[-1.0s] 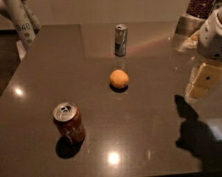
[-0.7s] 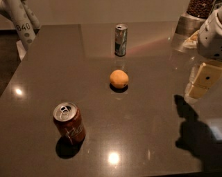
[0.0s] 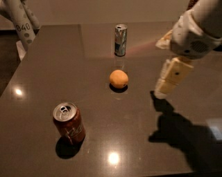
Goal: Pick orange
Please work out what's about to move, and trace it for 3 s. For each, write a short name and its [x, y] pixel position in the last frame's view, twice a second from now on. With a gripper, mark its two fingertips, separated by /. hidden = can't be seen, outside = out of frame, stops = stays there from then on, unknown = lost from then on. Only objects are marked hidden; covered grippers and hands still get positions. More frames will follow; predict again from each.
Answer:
orange: [119, 79] [119, 79] [119, 79] [119, 79] [119, 79] [119, 78] [120, 71]
robot gripper: [159, 96]/[157, 45] [137, 93]/[142, 47] [118, 92]/[130, 53] [114, 93]/[125, 62] [112, 91]/[121, 69] [114, 87]/[120, 71] [116, 79]/[122, 64]

